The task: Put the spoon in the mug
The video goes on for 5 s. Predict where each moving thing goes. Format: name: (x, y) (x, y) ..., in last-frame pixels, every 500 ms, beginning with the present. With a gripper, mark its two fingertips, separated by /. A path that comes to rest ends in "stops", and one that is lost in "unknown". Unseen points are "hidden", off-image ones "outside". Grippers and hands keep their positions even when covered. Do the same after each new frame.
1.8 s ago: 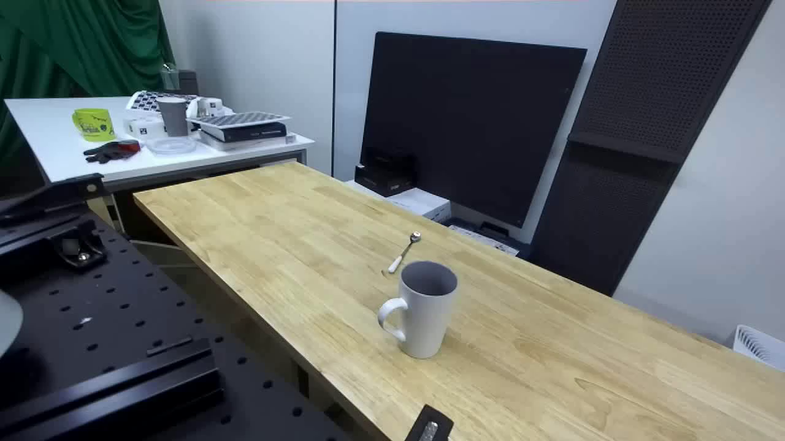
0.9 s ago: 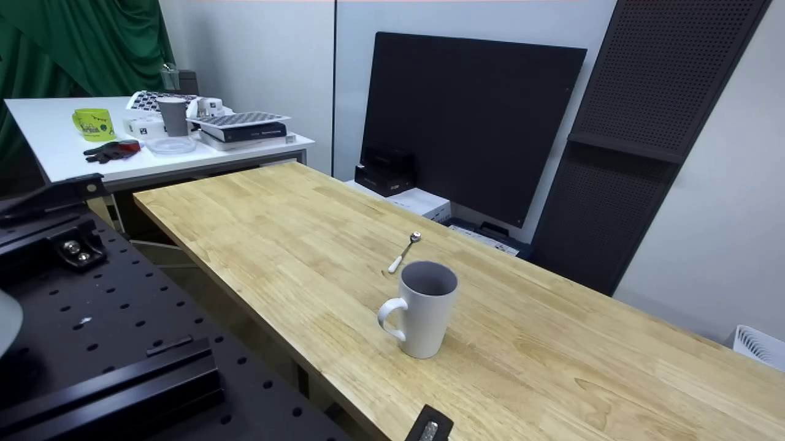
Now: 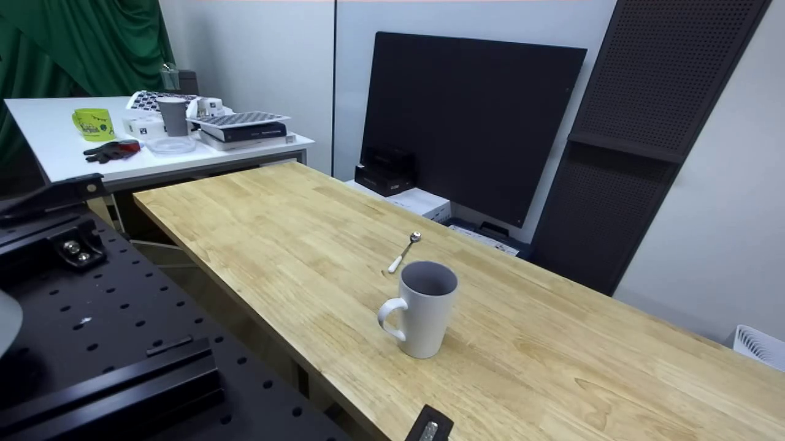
gripper: outside (421, 86)/(385, 79) (417, 109)/(382, 102) (417, 109)/(383, 102) (400, 149)/(368, 141) (404, 205)/(375, 193) (415, 221)/(385, 208) (415, 221)/(385, 207) (415, 221)/(385, 207) (414, 208)/(379, 196) (429, 207)/(392, 198)

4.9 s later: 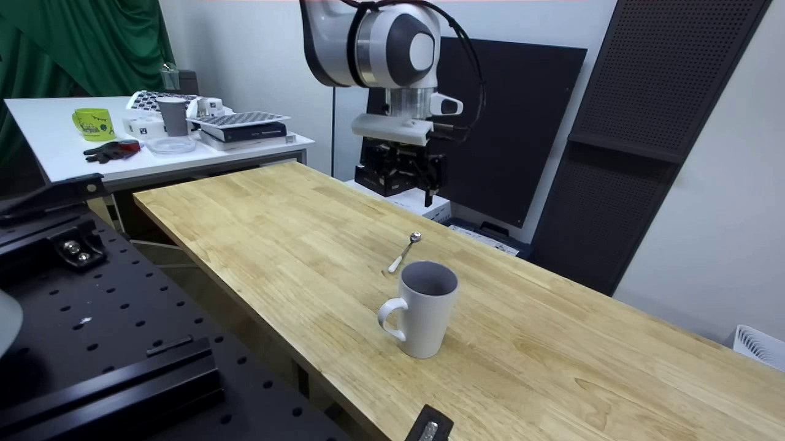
metal spoon with white handle: (404, 254) (404, 254) (404, 254) (404, 254) (404, 254) (405, 255) (408, 255) (419, 255) (427, 240) (422, 216) (411, 195)
gripper: (427, 205)/(390, 196) (436, 225)/(400, 216) (423, 238)/(388, 228) (415, 257)/(380, 245) (413, 263)/(378, 251) (409, 269)/(382, 259) (407, 268)/(397, 265) (411, 270)/(407, 268) (421, 247)/(417, 245) (412, 219)/(408, 216) (399, 187)/(396, 184)

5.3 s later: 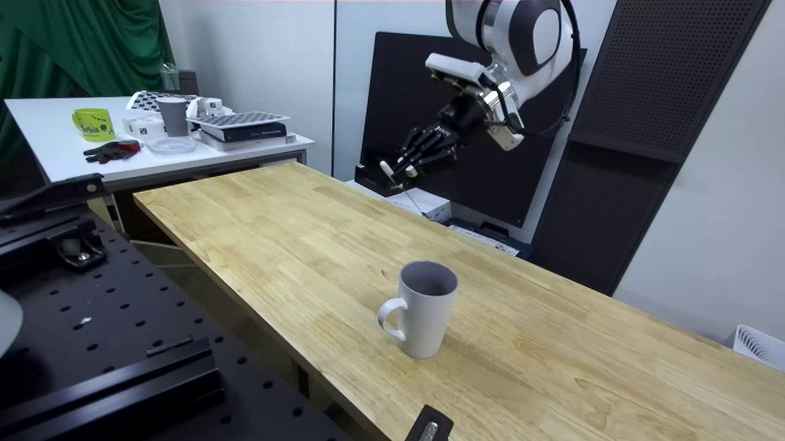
metal spoon with white handle: (405, 190) (401, 189) (379, 178) (381, 192) (413, 198) (425, 200) (416, 204) (409, 209) (412, 221) (410, 237) (397, 250)
gripper: (394, 183)/(392, 180) (389, 176)/(387, 173) (364, 159)/(363, 156) (364, 169)/(364, 166) (399, 175)/(399, 171) (412, 181)/(411, 177) (402, 186)/(402, 182) (396, 190)/(397, 186) (398, 203)/(398, 199) (400, 216)/(401, 212) (384, 231)/(385, 226)

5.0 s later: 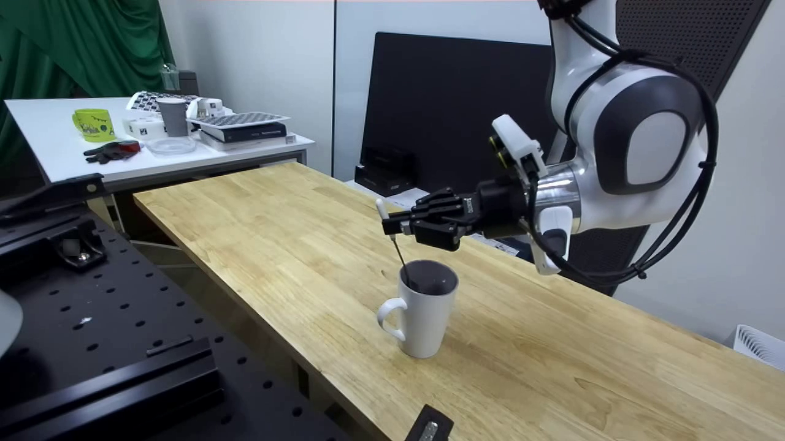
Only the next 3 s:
metal spoon with white handle: (397, 250) (418, 252) (417, 289) (417, 296) stops
gripper: (384, 231)/(385, 226) (407, 231)/(408, 227) (413, 227)/(414, 216) (419, 224)/(417, 198) (431, 209)/(411, 184) (452, 181)/(416, 166) (469, 168)/(429, 156)

